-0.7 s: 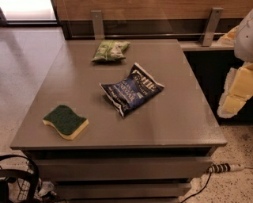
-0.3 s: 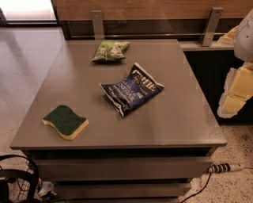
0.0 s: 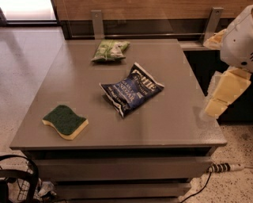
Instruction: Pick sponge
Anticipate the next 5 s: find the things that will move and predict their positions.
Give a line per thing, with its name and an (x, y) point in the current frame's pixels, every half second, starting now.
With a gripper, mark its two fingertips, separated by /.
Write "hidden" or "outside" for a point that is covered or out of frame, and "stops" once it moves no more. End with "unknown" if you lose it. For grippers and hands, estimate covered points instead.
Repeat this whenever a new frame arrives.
green and yellow sponge: (66, 122) (66, 122) (66, 122) (66, 122) (66, 122) (66, 122) (66, 122) (65, 122) (63, 121) (61, 120) (60, 120)
robot gripper: (205, 118)/(205, 44) (148, 127)/(160, 49) (124, 133)/(142, 56) (115, 138)/(137, 64) (106, 143)/(132, 73) (87, 150)/(116, 91) (69, 150)/(98, 95) (55, 147)/(81, 99) (53, 136)/(70, 106) (54, 134)/(69, 107) (53, 133)/(68, 106)

